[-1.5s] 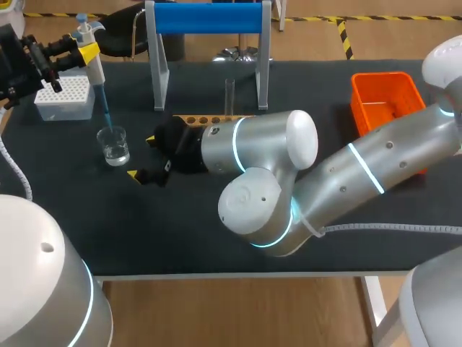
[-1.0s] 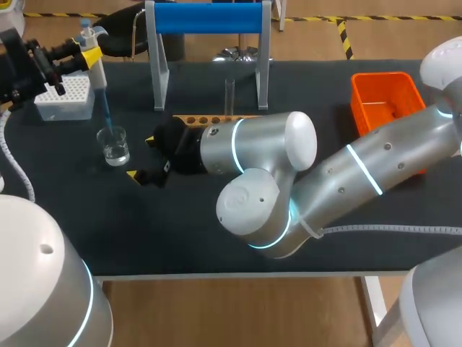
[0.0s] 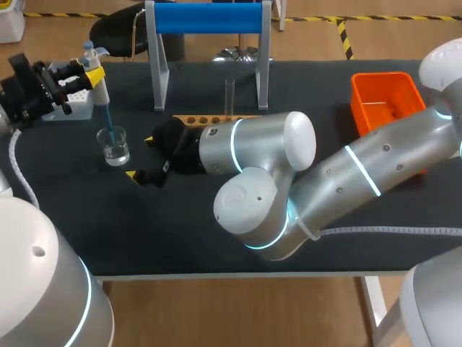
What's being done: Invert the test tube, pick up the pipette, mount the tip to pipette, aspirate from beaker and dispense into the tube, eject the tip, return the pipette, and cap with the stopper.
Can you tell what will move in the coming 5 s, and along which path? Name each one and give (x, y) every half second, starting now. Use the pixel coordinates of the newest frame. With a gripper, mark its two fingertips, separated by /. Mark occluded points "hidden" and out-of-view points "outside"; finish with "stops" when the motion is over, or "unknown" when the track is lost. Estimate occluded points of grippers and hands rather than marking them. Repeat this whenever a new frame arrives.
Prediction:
robot's right gripper: (127, 174)/(144, 145) (127, 174)/(143, 146) (127, 174)/(144, 146) (127, 174)/(144, 146) (119, 174)/(133, 143) (118, 142)/(130, 111) (122, 111)/(131, 84) (134, 73)/(135, 69) (121, 51)/(121, 50) (103, 40)/(103, 40) (89, 42)/(89, 42)

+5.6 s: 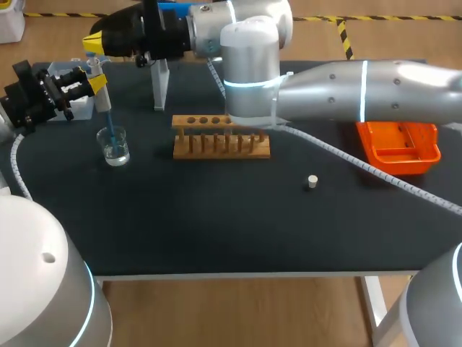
robot's right gripper: (81, 45)/(81, 45) (77, 49)/(77, 49) (76, 52)/(76, 52) (79, 59)/(79, 59) (78, 59)/(78, 59) (81, 45)/(81, 38) (134, 56)/(131, 29) (202, 78)/(199, 52) (235, 90)/(231, 66) (242, 101)/(239, 76) (238, 110)/(234, 85)

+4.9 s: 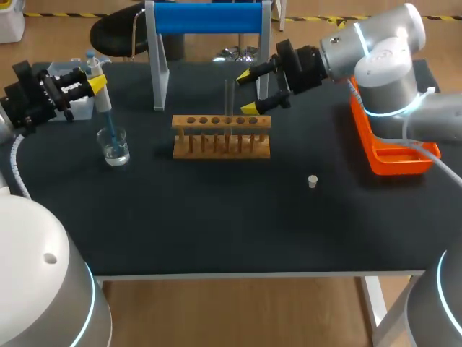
white and blue pipette: (99, 89) (99, 89) (99, 89) (99, 89) (99, 89) (99, 88) (99, 79) (107, 49) (128, 27) (152, 16) (177, 4)
translucent blue pipette tip: (115, 145) (115, 145) (115, 145) (115, 145) (115, 145) (115, 144) (113, 137) (118, 113) (137, 93) (159, 79) (182, 65)
robot's left gripper: (100, 69)/(104, 75) (100, 69)/(104, 75) (100, 69)/(104, 75) (100, 69)/(104, 75) (100, 69)/(104, 75) (100, 69)/(104, 75) (100, 60)/(104, 66) (104, 30)/(108, 38) outside outside outside
robot's right gripper: (240, 110)/(236, 85) (225, 110)/(224, 85) (216, 114)/(217, 88) stops

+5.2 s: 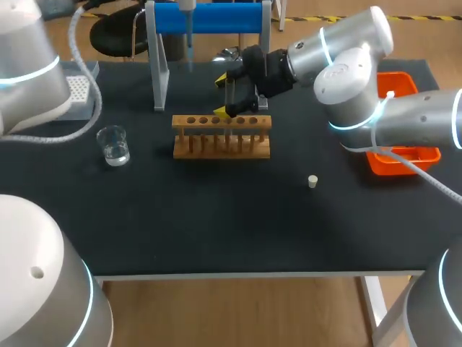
white and blue pipette: (186, 0) (218, 0) (222, 0) (226, 0) stops
translucent blue pipette tip: (191, 59) (219, 55) (224, 57) (228, 63) (232, 68) (232, 69) (232, 72) (232, 75) (232, 77) (227, 78) (228, 76)

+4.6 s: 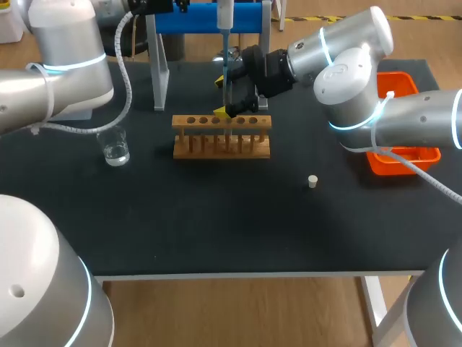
white and blue pipette: (225, 3) (228, 1) (231, 1) (228, 5) (228, 8) (228, 11) (228, 14) (228, 18) (228, 20) (229, 22) (229, 24)
translucent blue pipette tip: (225, 78) (229, 75) (232, 76) (229, 79) (229, 81) (229, 83) (228, 86) (227, 89) (227, 91) (229, 92) (229, 94)
robot's left gripper: outside outside outside outside outside outside outside outside/(237, 3) outside/(238, 6) (237, 1)/(238, 8) (237, 4)/(238, 10)

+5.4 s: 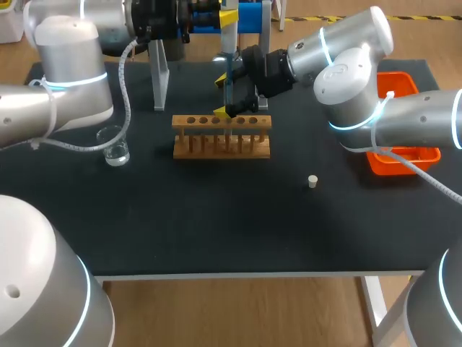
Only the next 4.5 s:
robot's right gripper: (213, 113)/(214, 88) (213, 113)/(214, 88) (221, 111)/(222, 85) (246, 106)/(247, 80) (267, 85)/(269, 59) (285, 38)/(287, 9) outside outside outside outside

